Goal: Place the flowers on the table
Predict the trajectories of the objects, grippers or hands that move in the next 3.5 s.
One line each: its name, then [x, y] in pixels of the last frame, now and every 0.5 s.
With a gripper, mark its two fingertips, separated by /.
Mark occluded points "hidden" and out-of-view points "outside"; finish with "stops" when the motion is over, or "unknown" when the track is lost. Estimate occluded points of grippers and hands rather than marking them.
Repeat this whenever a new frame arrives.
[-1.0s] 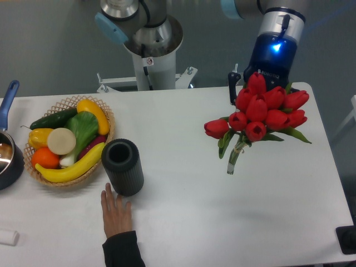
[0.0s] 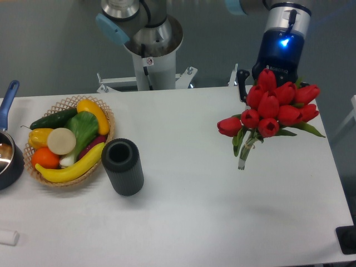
red tulip bouquet: [271, 111] [261, 131] [251, 151] [235, 169] [230, 180] [233, 197] [242, 203] [244, 205]
gripper: [271, 130]/[250, 125] [277, 132]/[258, 130] [269, 143]/[252, 141] [250, 157]/[236, 153] [244, 173]/[231, 168] [251, 182]/[225, 172] [264, 170]/[233, 161] [288, 131]/[255, 119]

